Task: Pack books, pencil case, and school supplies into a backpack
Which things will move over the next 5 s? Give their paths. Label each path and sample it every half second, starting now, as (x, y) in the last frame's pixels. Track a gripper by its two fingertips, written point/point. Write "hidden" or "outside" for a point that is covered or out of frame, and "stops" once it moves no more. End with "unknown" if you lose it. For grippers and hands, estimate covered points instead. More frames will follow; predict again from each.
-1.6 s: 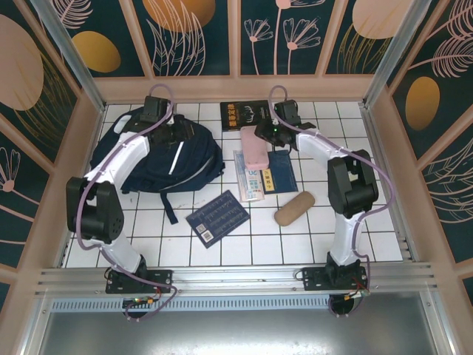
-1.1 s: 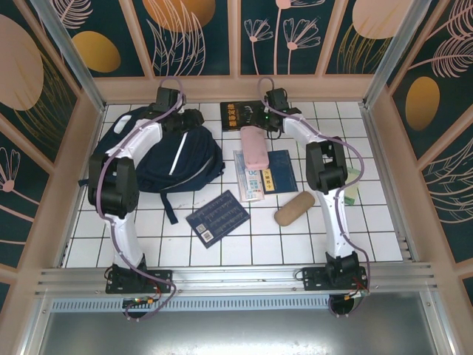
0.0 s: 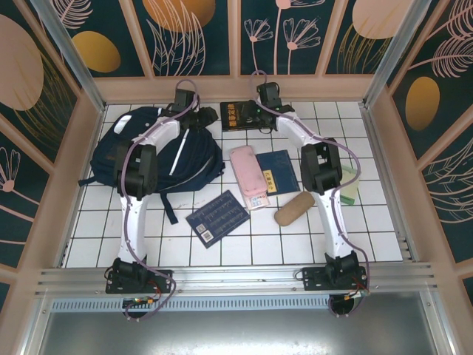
black book with yellow title: (247, 116) (250, 120) (250, 124) (249, 126) (249, 126) (247, 128) (245, 128) (246, 124) stops
robot's left gripper: (197, 119)/(206, 114) (220, 128)/(228, 123) (225, 135)/(232, 130) (223, 135)/(231, 129) (223, 134)/(231, 129) (220, 135)/(228, 128) (221, 132)/(227, 125) (222, 124)/(226, 114) (226, 114)/(228, 104) (228, 124)/(230, 115) (229, 125)/(231, 122)
robot's right gripper: (248, 108)/(254, 109) (266, 115)/(271, 116) (253, 133)/(258, 135) (261, 120)/(269, 122) (270, 114)/(279, 114) (267, 125)/(271, 125) (266, 128)/(268, 128) (266, 128)/(268, 128) (265, 128)/(268, 128) (262, 128)/(265, 129) (269, 126)/(279, 131)

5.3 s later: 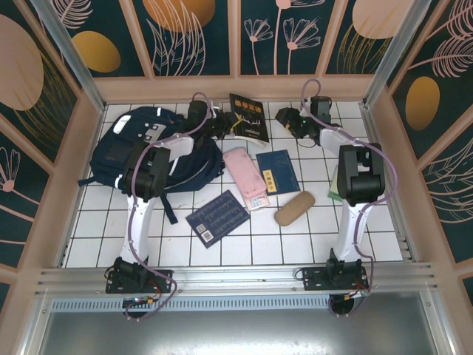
navy backpack: (157, 150) (157, 150) (157, 150) (157, 150) (157, 150) (157, 149) (158, 149) (159, 148) (165, 143) stops
black book with yellow title: (249, 121) (251, 117) (252, 123) (253, 130) (253, 136) (249, 138) (244, 140) (239, 142) (204, 141) (170, 142) hidden
robot's left gripper: (232, 116)/(234, 113) (234, 112)/(235, 110) (235, 115)/(236, 113) (236, 119)/(238, 117) (201, 133)/(214, 131) (176, 149)/(191, 151) (181, 151)/(182, 151) (171, 123)/(171, 123) (163, 112)/(163, 112) (166, 111)/(167, 111) (166, 110)/(167, 110)
robot's right gripper: (277, 116)/(286, 123) (268, 119)/(273, 127) (261, 122)/(262, 127) (267, 121)/(267, 123) (263, 134)/(265, 135) (266, 135)/(268, 136) (262, 137)/(264, 138) (247, 139)/(248, 141) (211, 138)/(212, 140) (172, 143)/(173, 144) (158, 139)/(165, 146)

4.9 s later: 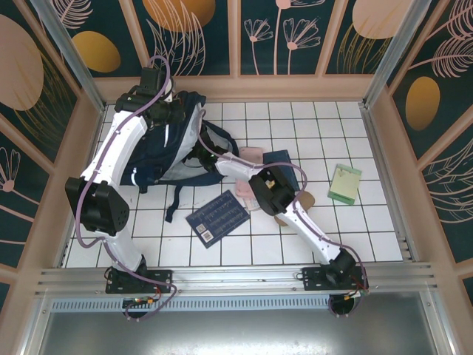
pink pencil case: (249, 172) (249, 172) (249, 172) (249, 172) (249, 172) (249, 172) (249, 172) (249, 172) (248, 172) (241, 171) (236, 170)
robot's left gripper: (167, 111)/(167, 111) (166, 112)/(167, 112) (166, 113)/(166, 113) (169, 116)/(170, 116) (165, 118)/(165, 118) (166, 125)/(171, 124) (177, 133)/(188, 129) (239, 155)/(248, 153) (268, 166)/(273, 166) (253, 166)/(257, 166) (252, 167)/(256, 167)
robot's right gripper: (158, 140)/(163, 146) (164, 143)/(175, 150) (175, 151)/(180, 154) (171, 147)/(171, 147) (172, 146)/(180, 151) (209, 145)/(221, 149) (271, 152)/(286, 157) (297, 163)/(310, 168) (298, 169)/(310, 174) (293, 172)/(304, 177) (287, 171)/(296, 175)

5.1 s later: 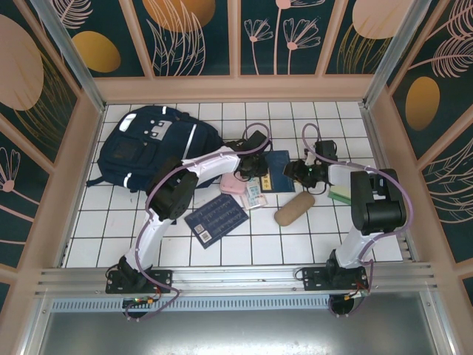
blue book with yellow label: (276, 172) (268, 169) (269, 170) (274, 163) (276, 148) (268, 145) (255, 141) (229, 137) (191, 136) (169, 135) hidden
robot's left gripper: (251, 166)/(254, 166) (250, 164)/(254, 163) (251, 164)/(255, 163) (251, 159)/(258, 158) (206, 124)/(219, 123) (181, 142)/(195, 145) (186, 143)/(186, 143) (166, 120)/(167, 120) (154, 110)/(154, 109) (156, 108)/(156, 107) (158, 107)/(159, 107)
robot's right gripper: (285, 172)/(294, 176) (278, 168)/(284, 172) (278, 172)/(282, 175) (284, 166)/(285, 166) (291, 148)/(291, 148) (278, 148)/(279, 149) (265, 143)/(266, 144) (240, 137)/(241, 138) (202, 139)/(202, 139) (175, 138)/(175, 138) (163, 133)/(164, 134)

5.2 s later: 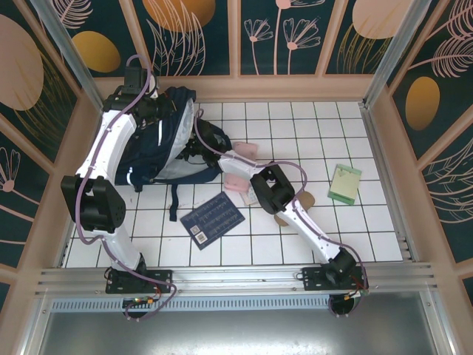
navy backpack: (163, 140) (163, 142) (162, 146) stops
navy book with barcode: (213, 220) (213, 220) (213, 220) (213, 220) (219, 212) (227, 201) (229, 202) (235, 205) (238, 204) (245, 207) (244, 207)
robot's left gripper: (158, 107)/(159, 107) (159, 110)/(160, 110) (161, 126)/(172, 122) (158, 151)/(172, 144) (169, 185)/(181, 180) (188, 199)/(200, 195) (194, 191)/(205, 188) (205, 198)/(213, 197) (206, 199)/(214, 197) (216, 208)/(224, 207) (216, 198)/(225, 197)
robot's right gripper: (160, 140)/(164, 145) (170, 142)/(179, 149) (202, 154)/(211, 157) (221, 198)/(224, 197) (230, 210)/(232, 209) (236, 190)/(246, 188) (249, 204)/(262, 207) (243, 202)/(254, 207) (246, 199)/(252, 204) (243, 200)/(248, 203) (259, 197)/(266, 199)

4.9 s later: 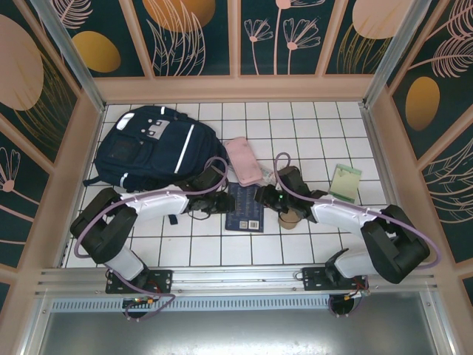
navy backpack: (160, 149) (160, 149) (160, 149) (160, 149) (160, 149) (160, 149) (160, 149) (161, 146) (163, 144) (166, 141) (169, 139)
navy book with barcode: (245, 207) (243, 207) (241, 204) (241, 202) (253, 195) (260, 180) (259, 169) (241, 155) (226, 144) hidden hidden
pink pencil case: (243, 161) (243, 161) (242, 159) (241, 155) (241, 155) (241, 154) (241, 154) (243, 154) (245, 154) (248, 153) (251, 152)
robot's left gripper: (216, 199)/(224, 198) (217, 201)/(224, 201) (214, 201)/(221, 201) (216, 202)/(222, 201) (211, 188)/(220, 188) (184, 147)/(195, 148) (181, 151)/(187, 152) (180, 136)/(180, 136) (166, 117)/(167, 117) (160, 106)/(160, 105) (162, 106)/(163, 106)
robot's right gripper: (257, 195)/(265, 197) (257, 202)/(265, 204) (254, 196)/(259, 200) (246, 197)/(247, 198) (263, 192)/(264, 192) (271, 179)/(272, 180) (270, 169)/(271, 169) (256, 160)/(257, 161) (229, 138)/(230, 139) (192, 126)/(192, 127) (169, 132)/(174, 137)

